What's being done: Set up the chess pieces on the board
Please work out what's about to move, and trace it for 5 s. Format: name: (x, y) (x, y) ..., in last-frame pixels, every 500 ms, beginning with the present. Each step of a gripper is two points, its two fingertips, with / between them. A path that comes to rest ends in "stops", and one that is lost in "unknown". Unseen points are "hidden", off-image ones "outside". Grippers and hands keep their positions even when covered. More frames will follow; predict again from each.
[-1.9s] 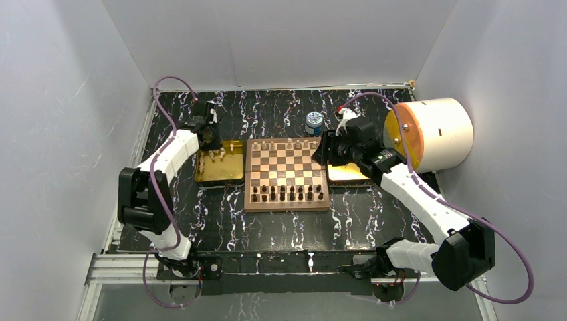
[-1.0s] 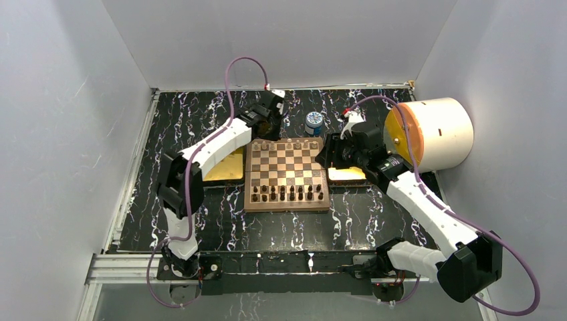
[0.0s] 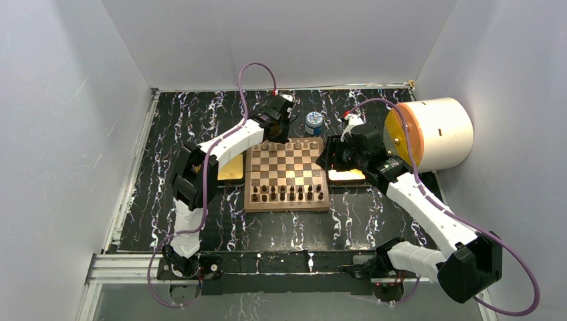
robot's left gripper: (280, 139)/(283, 140) (261, 145)/(264, 145) (252, 147)/(255, 147) (253, 150)/(256, 150) (255, 154)/(257, 154) (254, 153)/(257, 154) (254, 153)/(257, 153) (254, 152)/(257, 153) (253, 152)/(258, 153) (251, 152)/(259, 153) (238, 134)/(245, 134)

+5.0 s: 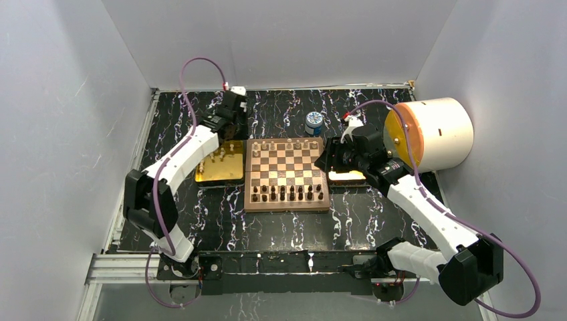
robot's left gripper: (236, 134)/(243, 134) (209, 143)/(215, 142) (210, 150)/(215, 149) (209, 151)/(214, 150) (208, 152)/(212, 151) (208, 154)/(211, 153) stops

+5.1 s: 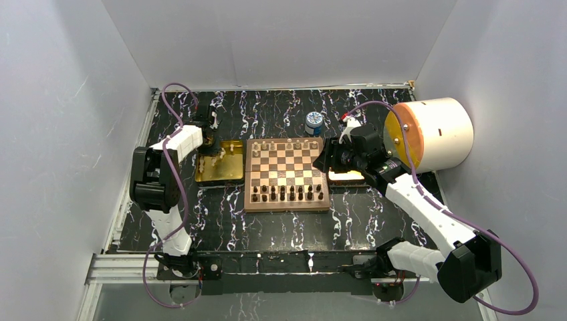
light wooden pawn: (213, 159) (213, 159) (213, 159) (213, 159) (213, 159) (213, 158) (217, 155) (228, 153) (238, 155) (242, 158) (243, 160)
robot's left gripper: (212, 155)/(214, 155) (210, 155)/(212, 154) (211, 155)/(213, 154) (211, 156)/(214, 155) (211, 159)/(215, 158) (212, 159)/(215, 159) (214, 149)/(217, 148) (228, 151)/(231, 150) (239, 153)/(241, 151) (242, 155)/(244, 153) (243, 157)/(245, 155)
robot's right gripper: (314, 163)/(326, 163) (312, 164)/(324, 164) (312, 164)/(323, 164) (311, 164)/(323, 164) (311, 164)/(323, 164) (312, 164)/(323, 164) (307, 165)/(318, 166) (274, 165)/(283, 159) (249, 171)/(253, 157) (242, 171)/(244, 161) (241, 165)/(242, 159)

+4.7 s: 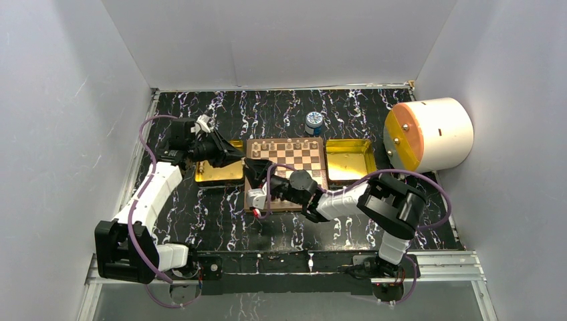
robot's left gripper: (243, 156)/(245, 154) (243, 157)/(245, 155) (242, 157)/(244, 154) (232, 151)/(240, 144) (211, 159)/(232, 152) (207, 168)/(229, 163) stops
robot's right gripper: (242, 168)/(243, 160) (241, 164)/(241, 160) (240, 161)/(240, 161) (256, 155)/(256, 155) (301, 141)/(301, 141) (313, 142)/(313, 142) (317, 149)/(317, 149) stops

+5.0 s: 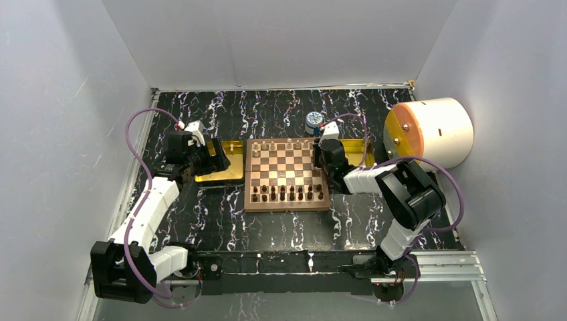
robot's left gripper: (207, 167)/(230, 162) (207, 167)/(230, 162) (202, 170)/(226, 165) (205, 163)/(224, 159) (206, 155)/(215, 153) (209, 155)/(215, 154) (212, 156)/(214, 156) (213, 149)/(215, 148) (245, 140)/(247, 140) (264, 146)/(267, 146) (263, 151)/(266, 151)
robot's right gripper: (315, 151)/(317, 150) (313, 151)/(318, 150) (310, 147)/(319, 146) (306, 137)/(323, 134) (312, 143)/(334, 137) (310, 148)/(332, 141) (310, 149)/(331, 141) (311, 151)/(332, 145) (316, 152)/(338, 151) stops

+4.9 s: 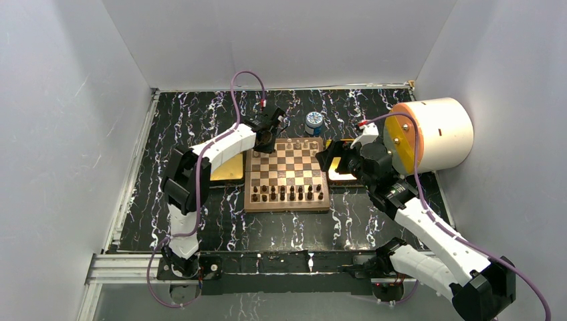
robot's left gripper: (264, 151)/(266, 151) (264, 151)/(266, 152) (263, 152)/(266, 152) (261, 151)/(268, 152) (259, 139)/(266, 140) (222, 140)/(228, 139) (214, 145)/(218, 144) (212, 147)/(215, 146) (214, 149)/(217, 148) (213, 149)/(215, 149) (218, 145)/(220, 144)

